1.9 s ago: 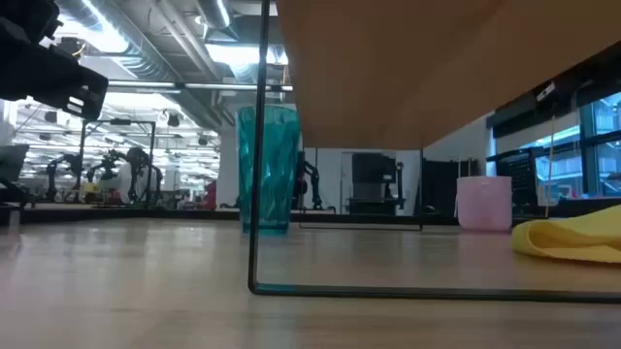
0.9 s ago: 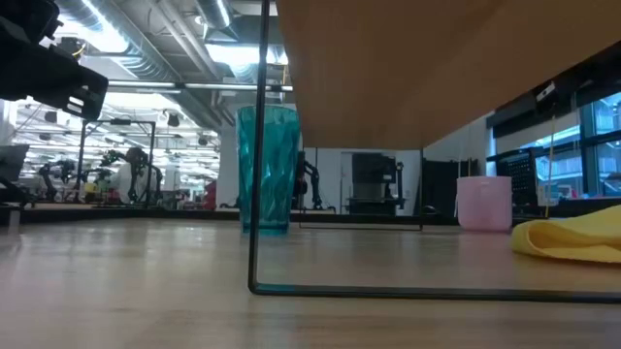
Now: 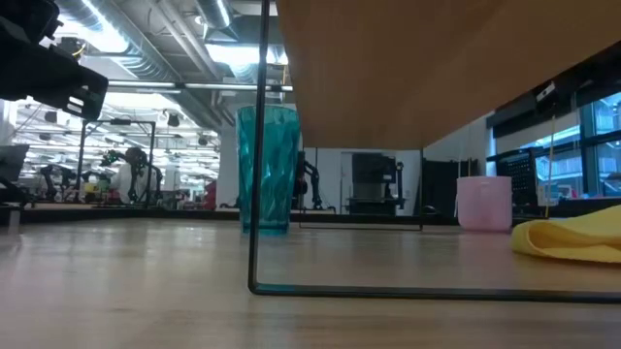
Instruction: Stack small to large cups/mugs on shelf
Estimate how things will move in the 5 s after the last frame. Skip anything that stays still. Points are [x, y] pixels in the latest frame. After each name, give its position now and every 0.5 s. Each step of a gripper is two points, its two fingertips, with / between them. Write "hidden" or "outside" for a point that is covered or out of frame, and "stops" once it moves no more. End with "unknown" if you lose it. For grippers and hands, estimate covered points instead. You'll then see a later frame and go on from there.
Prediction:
robot's left gripper: [89, 76]/[78, 71] [89, 76]/[78, 71] [89, 76]/[78, 71] [89, 76]/[78, 71] [89, 76]/[78, 71] [89, 76]/[78, 71] [89, 76]/[78, 71] [89, 76]/[78, 70] outside outside outside
robot's right gripper: [518, 49]/[510, 58] [518, 50]/[509, 58] [518, 50]/[509, 58] [518, 50]/[509, 58] [518, 50]/[509, 58] [518, 50]/[510, 58] [518, 50]/[509, 58] [518, 50]/[509, 58] [518, 50]/[509, 58] [518, 52]/[509, 57] [508, 44]/[501, 48]

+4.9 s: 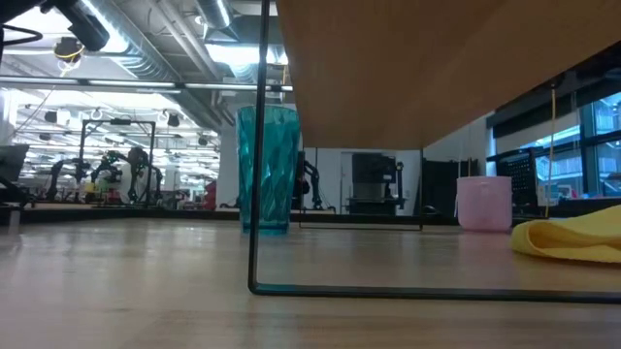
robot's left gripper: outside outside outside outside outside outside outside outside outside [236, 36]/[232, 34] [254, 57]/[246, 55]
robot's right gripper: [508, 45]/[501, 50] [510, 25]/[503, 30] stops

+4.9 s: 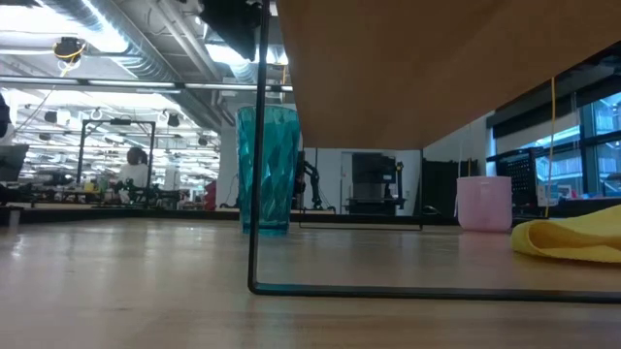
teal textured tumbler: [268, 169] [268, 169] [267, 169] [266, 168] [264, 166] [260, 158] hidden hidden hidden hidden hidden
robot's left gripper: [250, 60]/[244, 58] [253, 84]/[240, 82] [252, 94]/[239, 92] [246, 119]/[234, 118] [254, 128]/[242, 128] [245, 137]/[239, 137] [240, 74]/[239, 74] outside [311, 31]/[311, 30] [335, 13]/[335, 13] [343, 18]/[343, 18]
robot's right gripper: [510, 26]/[503, 30] [510, 27]/[503, 31] [510, 27]/[503, 31] [510, 27]/[503, 31] [510, 27]/[503, 31] [510, 27]/[503, 31] [510, 27]/[503, 32] [510, 27]/[503, 32] [509, 28]/[503, 32] [509, 28]/[502, 33] outside

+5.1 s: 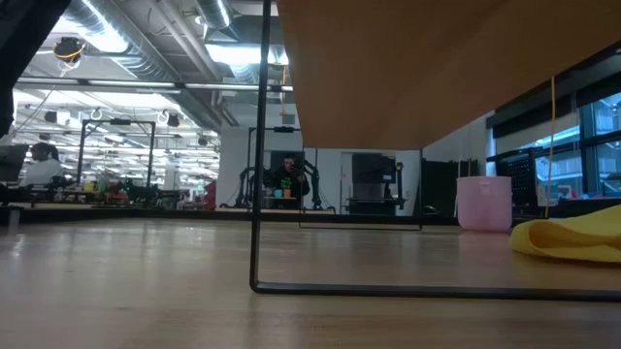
robot's left gripper: [343, 18]/[343, 18] [344, 11]/[344, 11] [346, 31]/[346, 31] [343, 29]/[343, 29] [337, 31]/[337, 31] [337, 31]/[337, 30] [337, 30]/[337, 30] [337, 30]/[337, 30] [338, 29]/[338, 29] [338, 30]/[337, 28] [346, 23]/[345, 21]
robot's right gripper: outside outside outside outside outside outside [399, 18]/[400, 23] [387, 66]/[387, 66] [374, 71]/[374, 71] [368, 84]/[368, 84] [375, 89]/[375, 89]

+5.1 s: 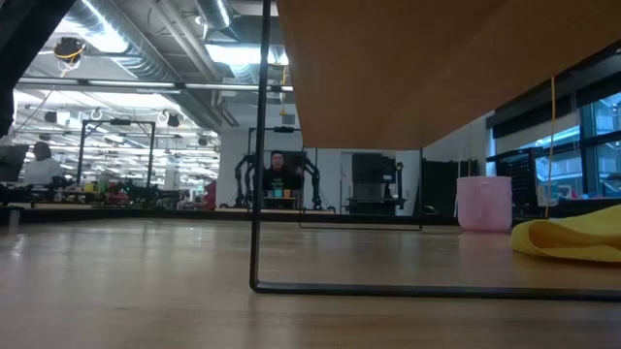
robot's left gripper: [349, 20]/[348, 18] outside outside [294, 7]/[294, 4] [293, 38]/[294, 34] [313, 59]/[315, 55] [322, 72]/[324, 67] [281, 48]/[282, 43] [153, 51]/[150, 45] outside outside
robot's right gripper: [376, 89]/[376, 89] [377, 91]/[377, 91] [386, 96]/[386, 96] [382, 93]/[383, 93] [391, 64]/[391, 64] [388, 71]/[388, 71] [390, 73]/[390, 73] [451, 71]/[451, 71] [516, 48]/[521, 51] [514, 95]/[526, 100] [501, 103]/[515, 109]

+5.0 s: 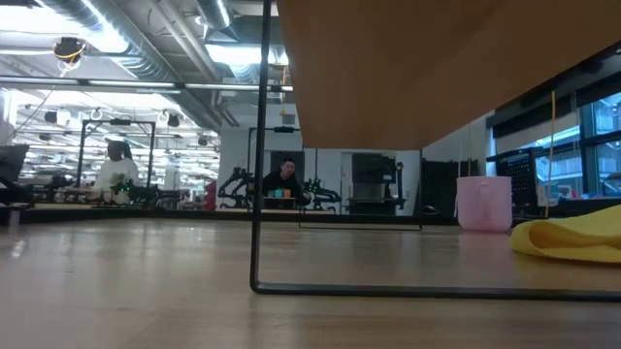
robot's right gripper: [501, 103]/[515, 109] [501, 101]/[516, 107] [501, 100]/[515, 106] [501, 101]/[516, 106] [502, 101]/[517, 107] [504, 102]/[519, 107] [504, 102]/[519, 107] [506, 103]/[521, 107] [505, 102]/[519, 106] [510, 105]/[527, 108] [516, 104]/[534, 105]

